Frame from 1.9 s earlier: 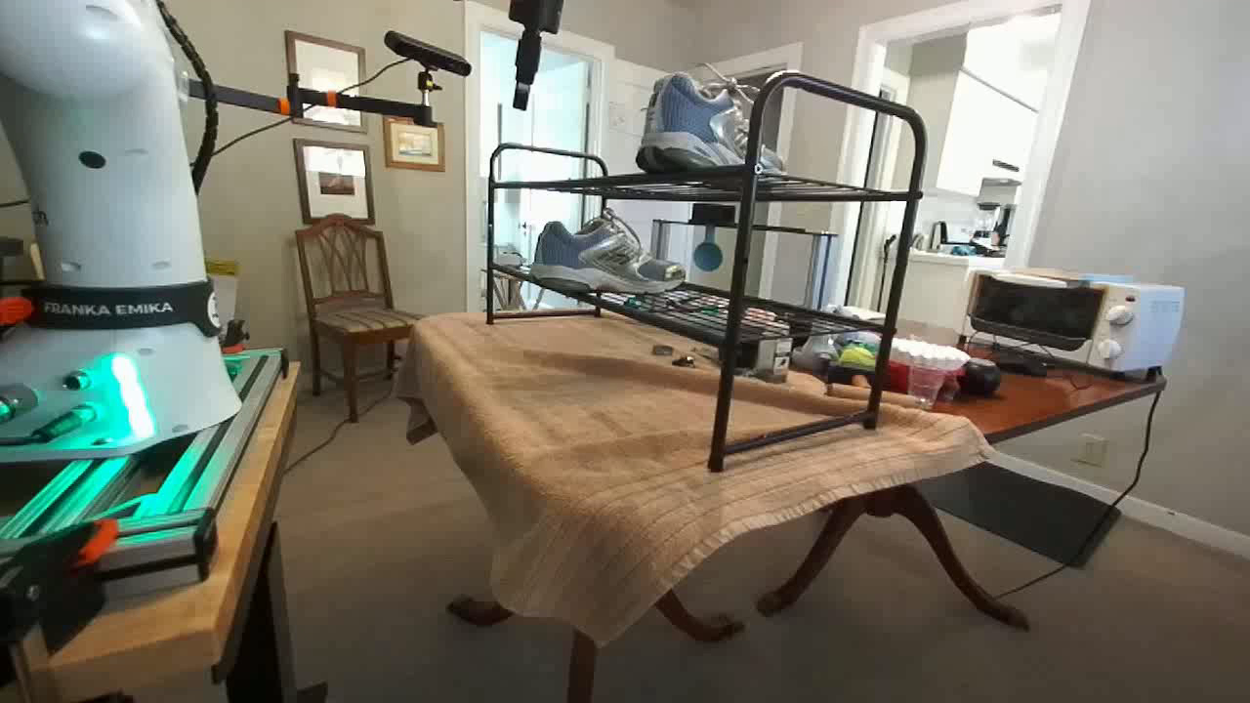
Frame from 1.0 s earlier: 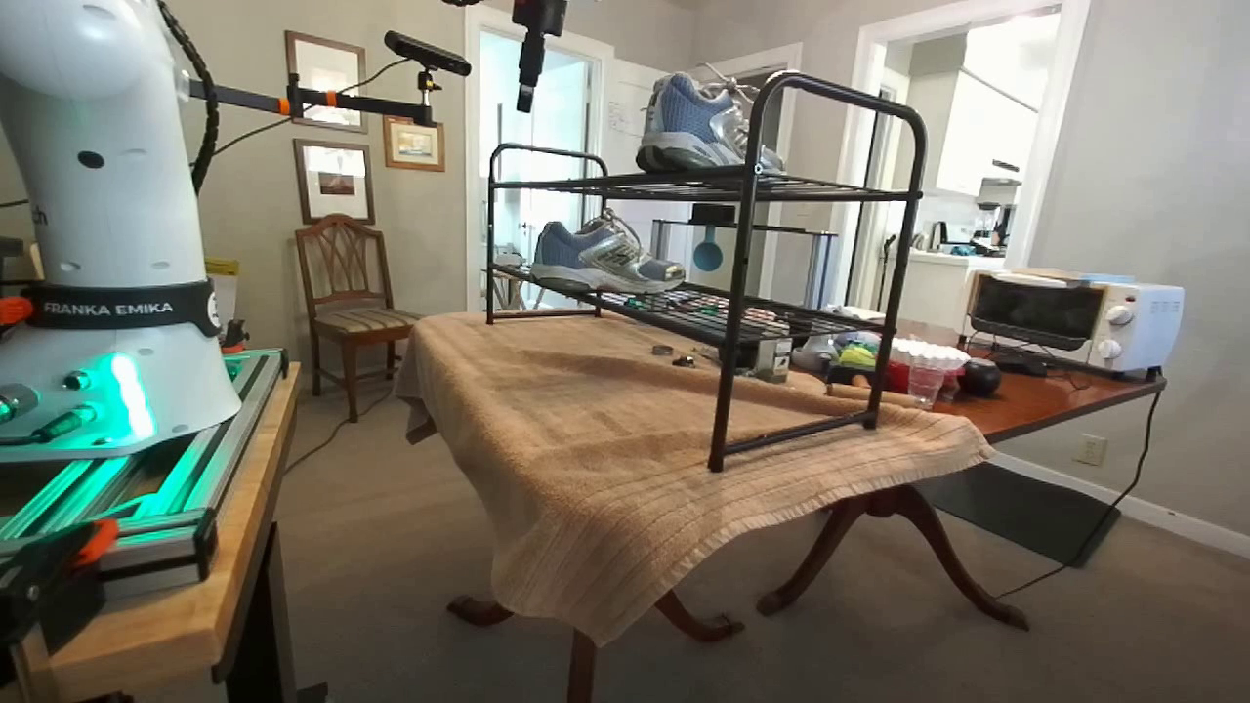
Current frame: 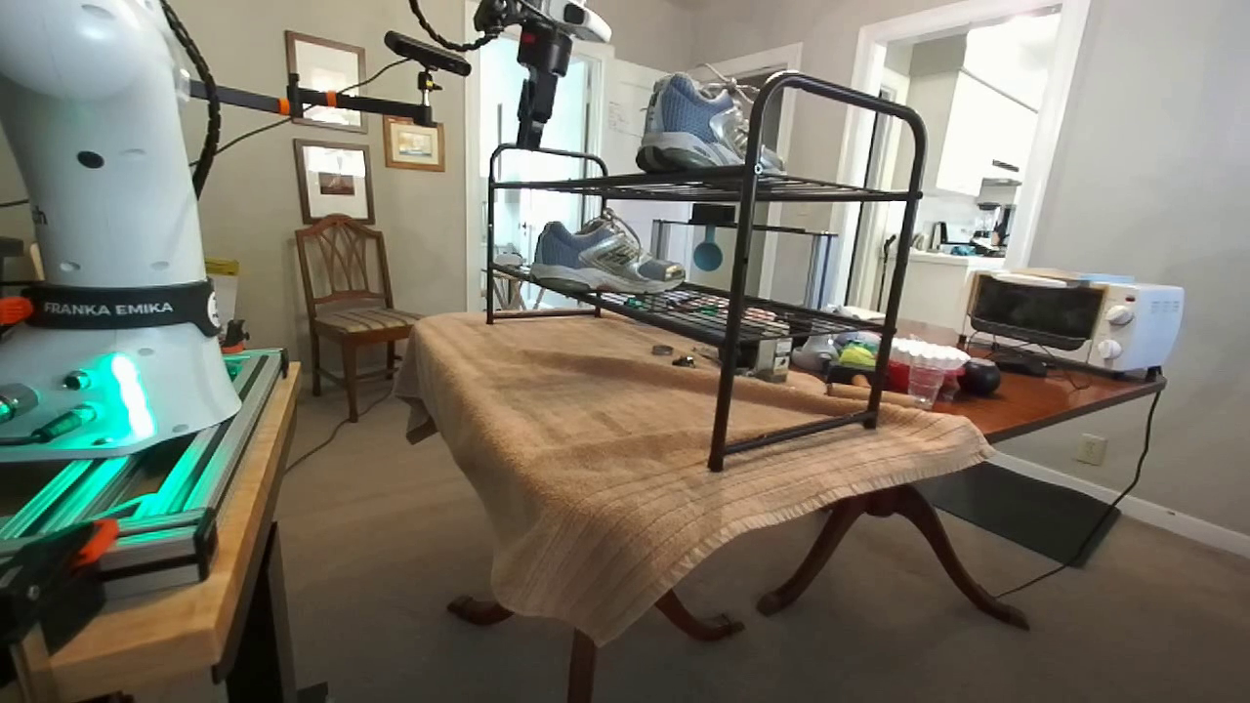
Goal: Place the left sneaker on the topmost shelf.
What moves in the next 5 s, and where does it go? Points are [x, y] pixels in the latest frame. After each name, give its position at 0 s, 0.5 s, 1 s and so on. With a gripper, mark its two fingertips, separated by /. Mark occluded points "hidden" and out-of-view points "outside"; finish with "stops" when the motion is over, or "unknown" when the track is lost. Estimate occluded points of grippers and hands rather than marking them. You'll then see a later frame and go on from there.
gripper: [534, 150]/[524, 149] [544, 172]/[518, 170] [544, 174]/[514, 172] [538, 180]/[508, 176] [534, 196]/[502, 190] [541, 207]/[498, 210] [560, 216]/[512, 228] [564, 227]/[515, 242] [554, 238]/[530, 245] [535, 249]/[529, 250] [519, 250]/[515, 251]

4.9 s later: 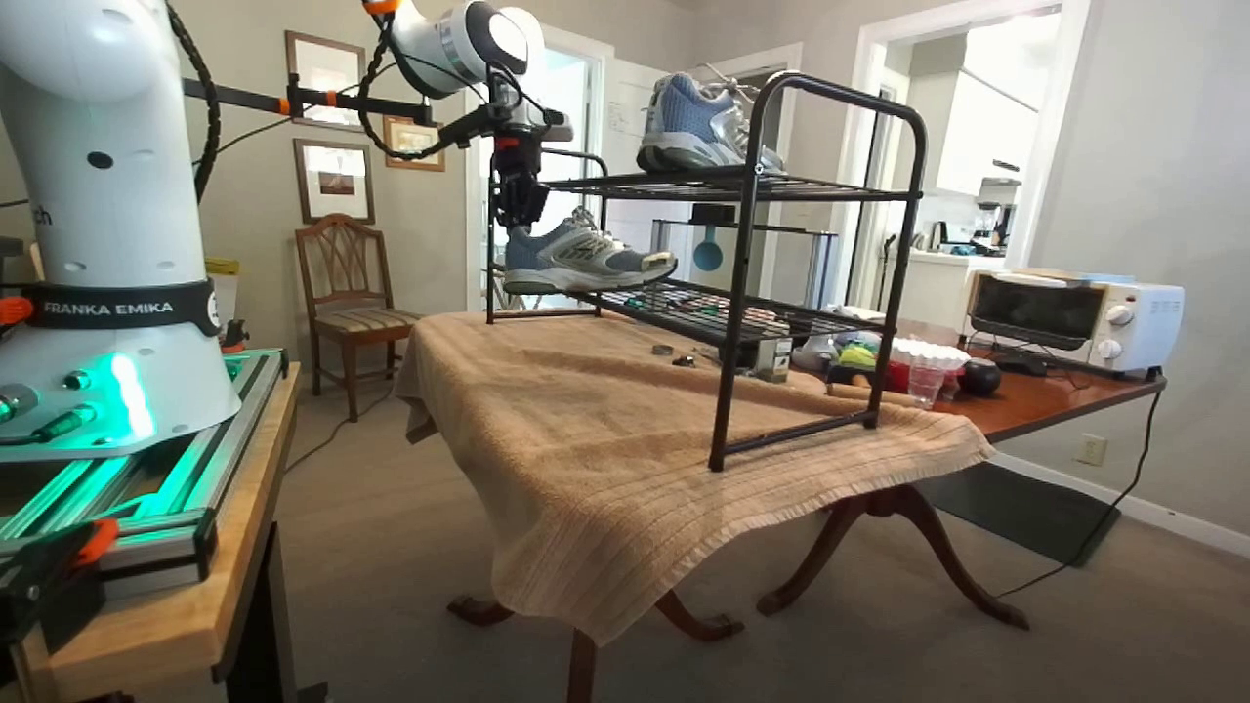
blue and grey sneaker: [582, 258] [560, 252] [540, 238] [522, 211] [511, 184] [506, 156] [523, 133] [542, 111] [576, 106] [610, 105] [618, 122]
gripper: [523, 251]/[519, 252] [512, 240]/[510, 240] [501, 227]/[501, 227] [487, 202]/[488, 202] [473, 172]/[473, 173] [456, 140]/[454, 141] [449, 113]/[445, 114] [477, 88]/[471, 89] [520, 74]/[512, 75] [561, 87]/[553, 88] [581, 110]/[574, 111]

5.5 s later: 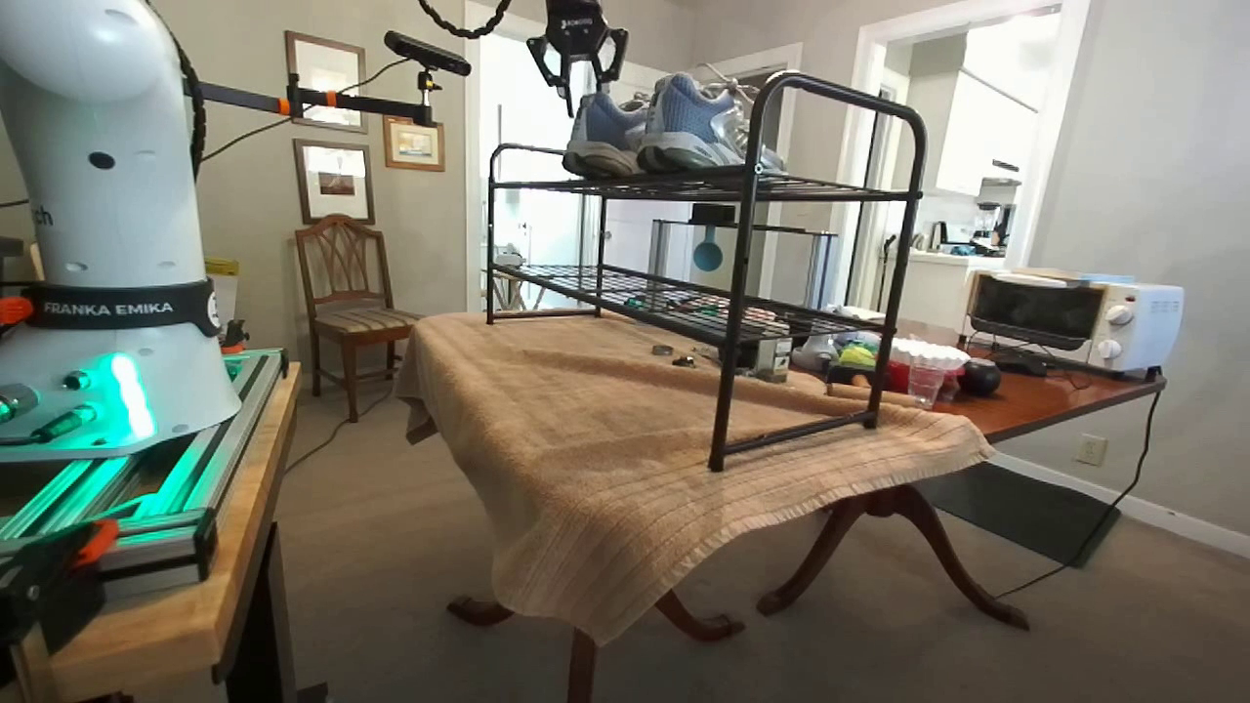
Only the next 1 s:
gripper: [602, 113]/[574, 116] [619, 80]/[562, 94] [608, 53]/[559, 74]

